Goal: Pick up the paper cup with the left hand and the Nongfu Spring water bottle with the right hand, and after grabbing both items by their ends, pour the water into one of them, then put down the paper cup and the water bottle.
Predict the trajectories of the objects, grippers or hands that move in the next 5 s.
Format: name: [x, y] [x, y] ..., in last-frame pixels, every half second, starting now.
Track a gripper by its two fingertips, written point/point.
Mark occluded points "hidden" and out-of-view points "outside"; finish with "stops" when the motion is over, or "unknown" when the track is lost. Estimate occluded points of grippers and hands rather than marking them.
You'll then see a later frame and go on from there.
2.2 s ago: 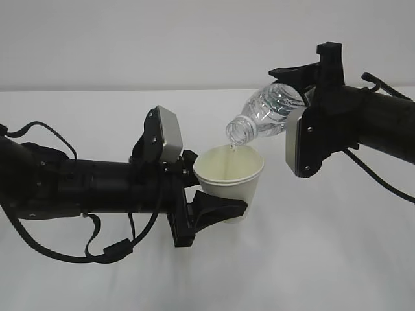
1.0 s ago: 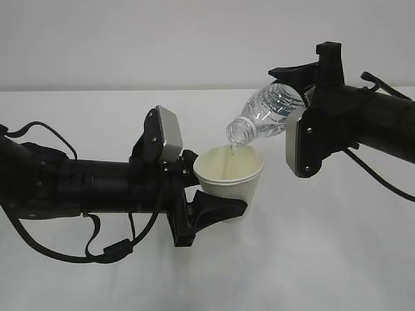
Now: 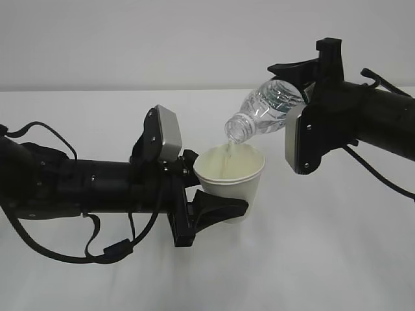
white paper cup: [230, 182] [230, 183] [230, 184] [230, 185] [230, 188] stops
robot's left gripper: [234, 179]/[244, 204] [234, 180]/[244, 205] [235, 180]/[244, 206] [235, 181]/[244, 207] [235, 184]/[244, 211] stops

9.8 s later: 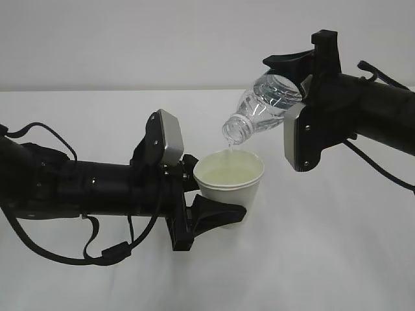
clear water bottle with green label: [273, 99] [272, 100] [272, 100] [272, 98] [274, 93] [279, 76] [288, 62] [303, 52] [320, 51] [333, 59] [340, 77]
robot's right gripper: [269, 93]/[268, 63] [268, 93]/[267, 64] [268, 93]/[267, 64] [268, 93]/[268, 63] [268, 93]/[270, 62] [269, 85]/[278, 53] [273, 78]/[290, 49] [284, 78]/[308, 55] [299, 69]/[326, 53] [311, 81]/[339, 71] [312, 103]/[339, 97]

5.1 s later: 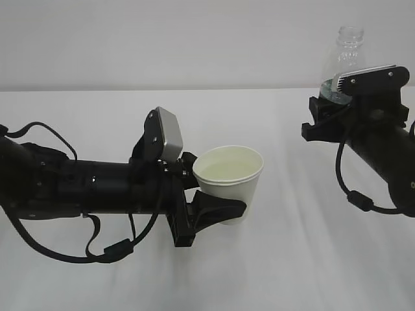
clear water bottle with green label: [341, 80] [340, 100] [337, 119] [340, 117] [341, 118] [338, 121] [336, 124] [336, 124] [336, 126] [337, 130] [337, 132]
robot's right gripper: [313, 106]/[339, 100] [313, 124]/[339, 119] [312, 135]/[337, 132] [323, 131]/[348, 130] [314, 132]/[337, 130] [311, 138]/[334, 136] [311, 138]/[334, 135] [312, 138]/[335, 136] [310, 138]/[338, 135] [310, 143]/[340, 140] [314, 142]/[345, 138]

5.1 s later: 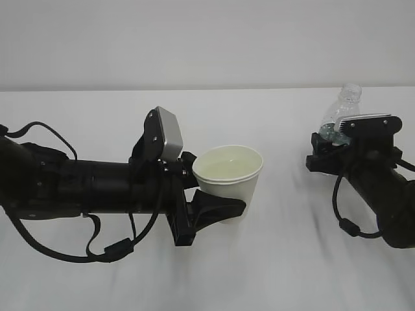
white paper cup: [228, 183] [228, 183] [228, 183] [224, 169] [214, 152] [193, 142] [164, 136] [134, 130] [114, 129] [108, 133] [102, 138]
robot's left gripper: [232, 180]/[242, 204] [232, 180]/[242, 204] [232, 180]/[242, 204] [227, 166]/[240, 186] [217, 150]/[232, 168] [184, 132]/[201, 146] [136, 115]/[154, 124] [122, 127]/[140, 134] [112, 131]/[131, 136] [103, 144]/[123, 148] [98, 144]/[118, 148]
robot's right gripper: [315, 142]/[347, 138] [314, 141]/[349, 136] [325, 145]/[362, 139] [350, 133]/[392, 128] [364, 122]/[409, 117] [363, 125]/[406, 119] [362, 126]/[405, 120] [360, 128]/[403, 122] [357, 131]/[399, 124] [353, 138]/[394, 130] [353, 138]/[394, 131]

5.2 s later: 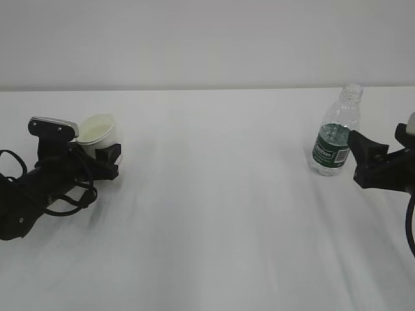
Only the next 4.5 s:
robot's left gripper: [97, 144]/[118, 148] [94, 141]/[121, 146] [87, 141]/[115, 145] [76, 145]/[106, 150] [60, 131]/[92, 136] [27, 87]/[64, 94] outside/[14, 63] outside outside outside
robot's right gripper: [352, 139]/[393, 131] [352, 139]/[392, 132] [351, 139]/[392, 132] [351, 139]/[391, 132] [363, 127]/[406, 120] [386, 122]/outside outside outside outside outside

